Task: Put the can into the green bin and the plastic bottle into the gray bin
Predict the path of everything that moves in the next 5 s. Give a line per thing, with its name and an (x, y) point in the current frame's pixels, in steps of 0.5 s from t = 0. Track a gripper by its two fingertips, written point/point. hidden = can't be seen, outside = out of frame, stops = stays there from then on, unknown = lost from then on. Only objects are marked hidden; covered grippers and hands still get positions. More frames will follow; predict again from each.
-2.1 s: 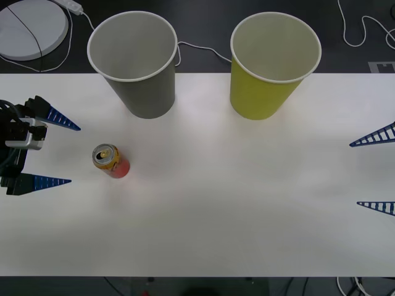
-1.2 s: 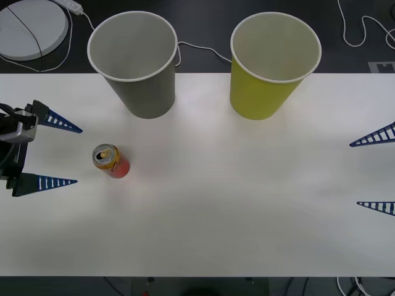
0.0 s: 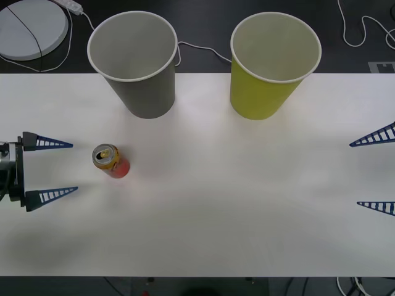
orange and red can: (111, 161) (111, 161) (111, 161) (111, 161) (111, 161) (111, 161) (111, 161) (109, 160) (106, 158) (94, 158) (78, 153)
robot's left gripper: (77, 188)/(73, 149) (80, 190)/(72, 152) (91, 191)/(81, 155) (103, 186)/(91, 152) (117, 182)/(104, 148) (128, 177)/(114, 145) (133, 173)/(120, 145) (129, 163)/(125, 155) (123, 161)/(120, 153) (108, 164)/(106, 155) (95, 161)/(93, 152)

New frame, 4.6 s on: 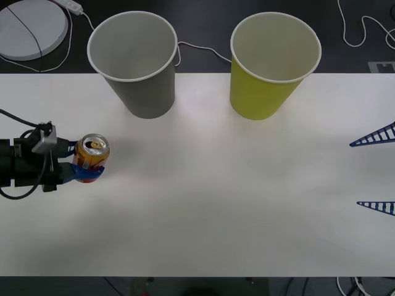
orange and red can: (91, 158) (75, 152) (70, 139) (89, 118) (125, 87) (174, 47) (221, 23) (268, 7) (288, 1) (292, 6) (280, 40)
robot's left gripper: (106, 164)/(104, 155) (91, 159)/(89, 149) (85, 148)/(83, 138) (102, 133)/(99, 123) (135, 98)/(132, 88) (181, 60)/(177, 51) (248, 29)/(242, 21) (291, 8)/(283, 1) (300, 8)/(292, 0) (305, 6)/outside (321, 18)/outside

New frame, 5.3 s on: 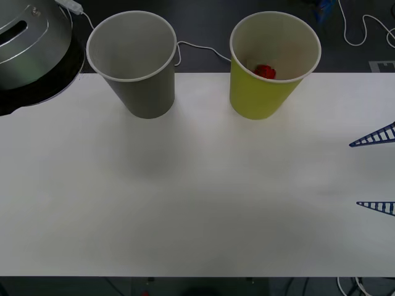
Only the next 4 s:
robot's left gripper: (319, 17)/outside (288, 4)/outside (219, 5)/outside (141, 35)/outside (82, 75)/(81, 33) (61, 121)/(62, 72) (43, 155)/(54, 104) (44, 170)/(56, 119) (44, 179)/(56, 129)

